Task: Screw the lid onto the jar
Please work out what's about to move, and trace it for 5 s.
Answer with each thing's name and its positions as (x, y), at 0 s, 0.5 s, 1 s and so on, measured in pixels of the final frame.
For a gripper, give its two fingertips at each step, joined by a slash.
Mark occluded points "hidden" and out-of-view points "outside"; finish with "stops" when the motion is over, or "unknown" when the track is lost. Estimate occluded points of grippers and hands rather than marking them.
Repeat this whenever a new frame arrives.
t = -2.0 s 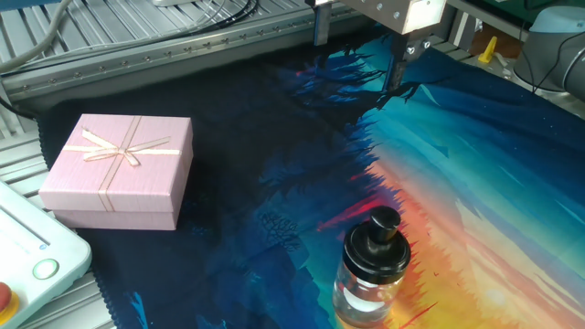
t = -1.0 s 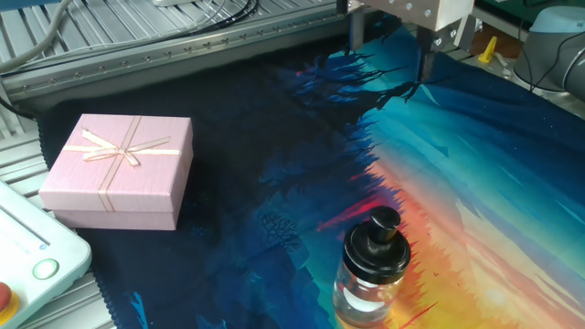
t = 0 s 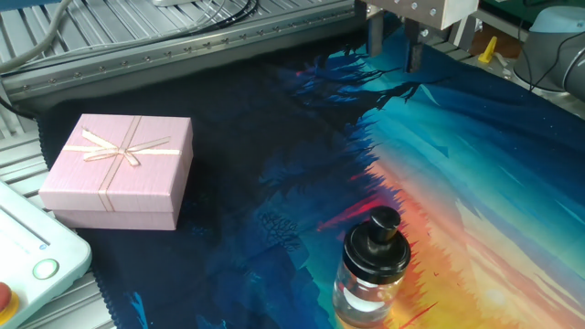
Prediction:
gripper: (374, 56)/(411, 71) (381, 60)/(396, 67) (378, 63)/(387, 66) (374, 64)/(382, 67) (370, 65)/(378, 67) (367, 64)/(375, 67) (367, 63)/(376, 66) (363, 59)/(382, 67) stops

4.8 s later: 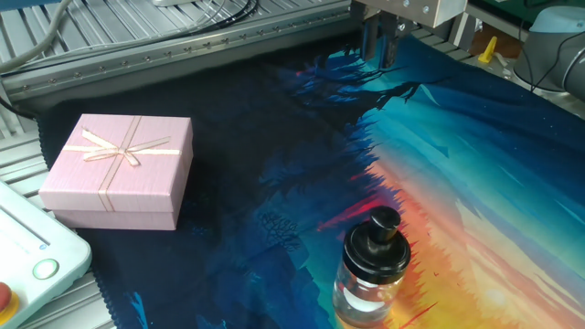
gripper: (367, 60)/(386, 69) (367, 59)/(385, 66) (368, 58)/(387, 66) (366, 56)/(394, 68) (363, 55)/(399, 69) (365, 54)/(395, 67) (368, 56)/(387, 64) (371, 58)/(379, 60) (370, 57)/(379, 60) (367, 62)/(375, 64) (361, 70)/(370, 72)

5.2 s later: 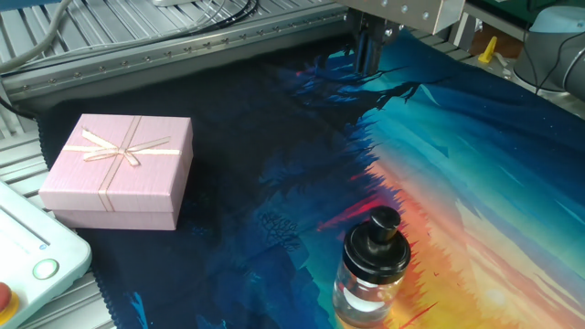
gripper: (360, 71)/(369, 74) (364, 66)/(373, 69) (368, 61)/(377, 64) (369, 60)/(378, 63) (359, 70)/(368, 73) (323, 108)/(333, 111) (303, 123)/(312, 126) (297, 130)/(306, 133) (302, 137)/(311, 140) (308, 146)/(318, 149) (314, 155)/(325, 158)

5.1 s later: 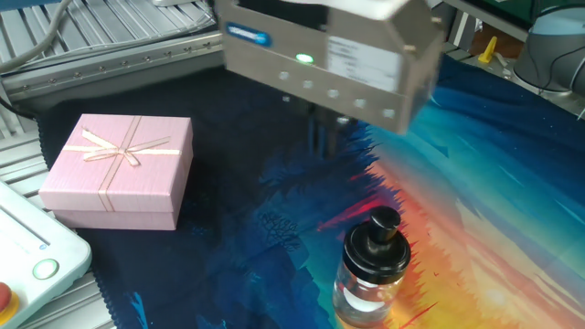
gripper: (315, 156)/(326, 160) (331, 174)/(350, 182) (350, 196)/(379, 210) (351, 200)/(386, 215) (348, 193)/(408, 214) (349, 192)/(421, 220) (356, 205)/(408, 225) (360, 188)/(414, 209) (361, 178)/(415, 199) (353, 176)/(407, 196) (339, 177)/(394, 199)

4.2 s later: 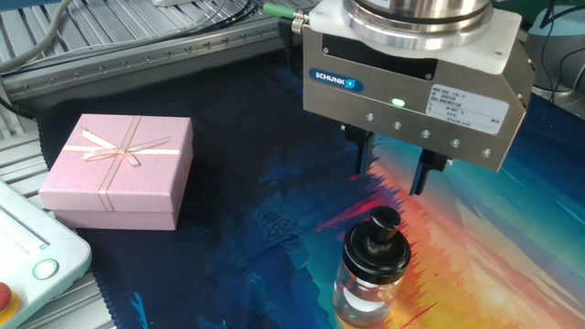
gripper: (361, 175)/(415, 195) (347, 176)/(402, 197) (334, 178)/(388, 200) (323, 179)/(378, 202) (327, 185)/(381, 210) (331, 192)/(385, 219) (341, 197)/(393, 225) (343, 213)/(396, 243) (339, 217)/(389, 247) (344, 207)/(393, 236) (346, 204)/(397, 233)

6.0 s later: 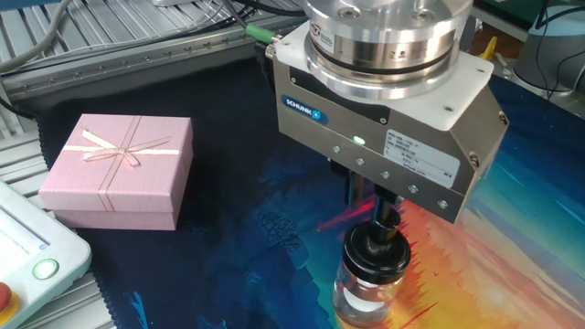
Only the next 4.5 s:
gripper: (352, 207)/(378, 227) (360, 199)/(402, 222) (363, 205)/(414, 231) (360, 214)/(409, 243) (359, 215)/(402, 240) (366, 216)/(399, 237) (364, 214)/(405, 239) stops

